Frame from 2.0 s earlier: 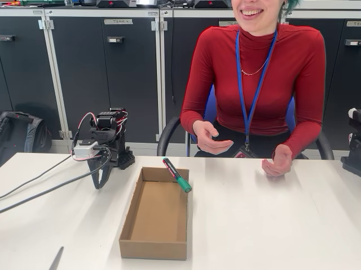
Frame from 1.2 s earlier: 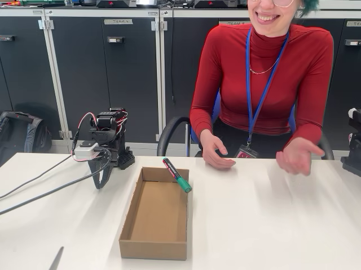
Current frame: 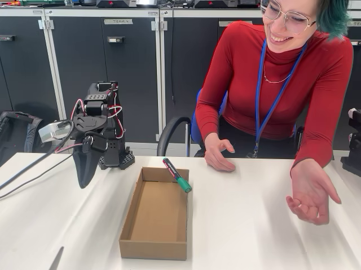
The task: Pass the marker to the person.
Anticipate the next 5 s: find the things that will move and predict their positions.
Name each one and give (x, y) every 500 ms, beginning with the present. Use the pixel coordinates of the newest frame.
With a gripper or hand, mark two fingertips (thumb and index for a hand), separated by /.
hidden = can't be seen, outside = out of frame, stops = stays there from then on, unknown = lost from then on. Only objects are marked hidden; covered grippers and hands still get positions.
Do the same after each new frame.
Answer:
hand on the right: (340, 202)/(320, 223) (338, 209)/(305, 229) (314, 195)/(277, 215) (301, 189)/(264, 208) (296, 186)/(260, 206) (295, 185)/(259, 205) (296, 185)/(259, 205) (296, 185)/(259, 205) (297, 184)/(260, 204) stops
gripper: (86, 188)/(86, 187) (133, 182)/(134, 181) (184, 166)/(188, 162) (180, 158)/(185, 155) (160, 160)/(167, 158) (154, 166)/(163, 163) (163, 169)/(173, 164) (170, 179)/(181, 174) (176, 167)/(187, 161) (167, 162)/(179, 158) (165, 173)/(177, 170)

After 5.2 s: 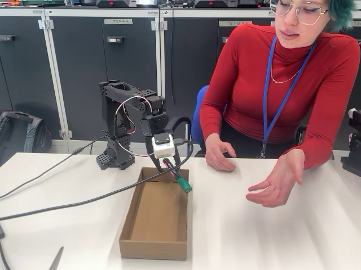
green marker: (177, 175) (177, 175) (178, 175) (174, 180) (170, 185) (166, 190) (165, 191) (165, 191) (161, 196) (156, 200) (156, 200)
hand on the left: (235, 156)/(235, 168) (236, 157)/(235, 168) (236, 157)/(235, 168) (236, 157)/(235, 168) (236, 157)/(235, 168) (236, 157)/(235, 168) (236, 157)/(235, 168) (236, 157)/(235, 168) (245, 140)/(253, 159) (252, 169)/(285, 183) (250, 196)/(300, 204)
hand on the right: (301, 183)/(262, 205) (302, 184)/(263, 205) (302, 184)/(263, 205) (302, 184)/(263, 205) (302, 184)/(263, 205) (303, 183)/(263, 204) (303, 183)/(263, 204) (302, 181)/(262, 203) (269, 158)/(252, 175) (224, 147)/(219, 157) (210, 151)/(203, 157)
gripper: (167, 175)/(180, 172) (169, 176)/(181, 172) (174, 178)/(186, 174) (176, 181)/(188, 176) (177, 181)/(186, 178) (177, 181)/(186, 178) (174, 186)/(183, 181) (165, 189)/(173, 184) (157, 200)/(167, 195) (156, 208)/(166, 203) (156, 208)/(161, 206)

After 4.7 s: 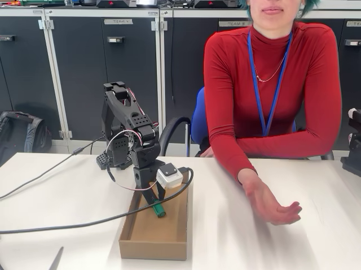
green marker: (155, 200) (156, 200) (169, 189) (183, 182) (200, 181) (220, 179) (237, 183) (249, 190) (258, 198) (268, 222) (266, 216)
hand on the left: (252, 196)/(298, 204) (250, 197)/(301, 205) (244, 198)/(299, 206) (239, 199)/(295, 207) (233, 198)/(291, 207) (229, 198)/(286, 207) (224, 199)/(282, 209) (223, 202)/(280, 212) (233, 204)/(280, 211) (267, 210)/(277, 212) (267, 202)/(270, 205)
hand on the right: (208, 150)/(200, 156) (212, 152)/(205, 157) (214, 153)/(207, 157) (214, 153)/(208, 157) (214, 153)/(208, 157) outside outside outside outside outside outside
gripper: (156, 208)/(163, 205) (156, 208)/(161, 206) (165, 199)/(170, 197) (186, 174)/(192, 170) (198, 191)/(203, 185) (220, 173)/(223, 166) (234, 187)/(237, 180) (258, 181)/(260, 174) (259, 190)/(266, 172) (252, 202)/(265, 179) (228, 207)/(246, 186)

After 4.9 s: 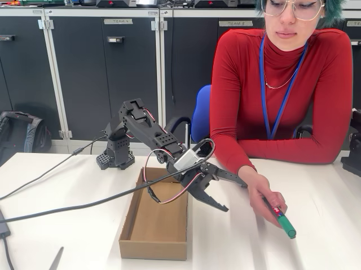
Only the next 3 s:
green marker: (279, 217) (213, 215) (164, 214) (174, 215) stops
hand on the left: (278, 205)/(285, 209) (223, 191)/(209, 191) (204, 175)/(182, 175) (295, 175)/(300, 184) (317, 194)/(320, 196) (307, 195)/(311, 195) (306, 193)/(310, 194)
gripper: (236, 203)/(253, 181) (190, 211)/(214, 192) (127, 215)/(156, 202) (84, 211)/(112, 204) (84, 208)/(109, 205) (95, 201)/(119, 199) (96, 199)/(119, 197)

